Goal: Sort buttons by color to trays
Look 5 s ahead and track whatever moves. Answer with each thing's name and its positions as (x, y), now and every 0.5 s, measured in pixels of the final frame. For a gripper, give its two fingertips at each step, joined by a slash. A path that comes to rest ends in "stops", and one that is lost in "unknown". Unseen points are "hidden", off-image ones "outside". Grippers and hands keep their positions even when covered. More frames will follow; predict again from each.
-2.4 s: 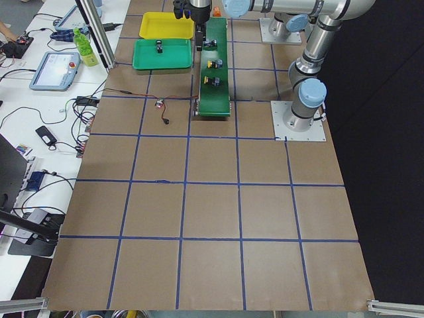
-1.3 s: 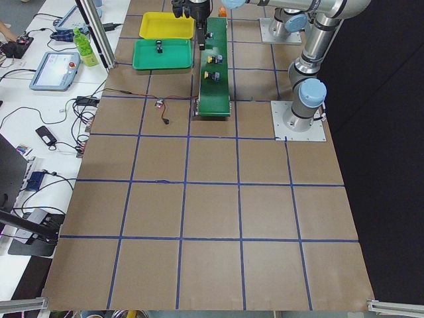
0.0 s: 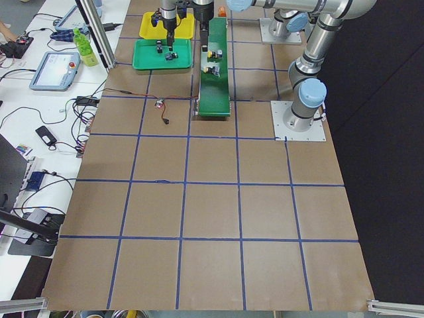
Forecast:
yellow push button: (215, 54) (215, 52) (215, 50) (215, 48) (215, 46) (214, 44) (214, 43) (206, 36) (195, 31) (180, 31) (173, 30)
yellow push button: (212, 70) (212, 68) (212, 66) (212, 64) (212, 61) (212, 59) (212, 57) (212, 55) (212, 53) (212, 51) (212, 49)
robot's right gripper: (172, 50)/(174, 42) (186, 27)/(188, 18) (202, 21)/(203, 12) (206, 29)/(207, 20) (210, 39)/(211, 30) (216, 46)/(216, 37) (216, 48)/(217, 41) (210, 44)/(211, 40) (187, 24)/(188, 20) (174, 29)/(176, 25) (175, 23)/(178, 15)

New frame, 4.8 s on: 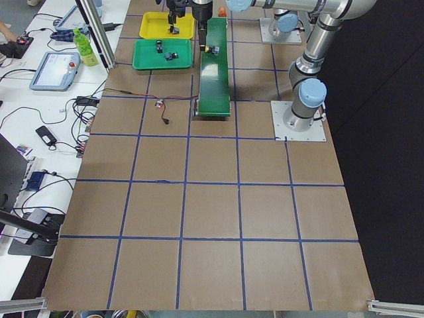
yellow push button: (212, 50) (212, 48) (212, 46) (212, 44) (212, 43) (212, 41) (212, 39) hidden hidden hidden (170, 32)
robot's right gripper: (173, 30)/(175, 24) (182, 12)/(185, 4) (201, 17)/(201, 8) (208, 30)/(208, 21) (212, 39)/(213, 30) (211, 45)/(212, 36) (211, 44)/(212, 39) (205, 36)/(206, 33) (180, 24)/(182, 21) (168, 30)/(170, 27) (167, 31)/(170, 23)

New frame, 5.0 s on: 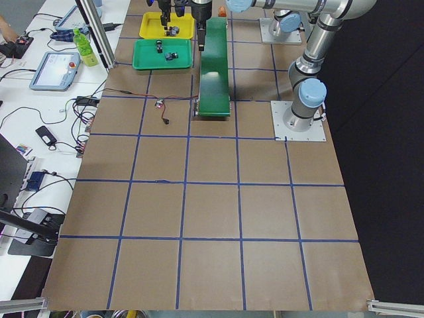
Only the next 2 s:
robot's right gripper: (167, 30)/(170, 22) (171, 15)/(175, 7) (181, 5)/outside outside outside

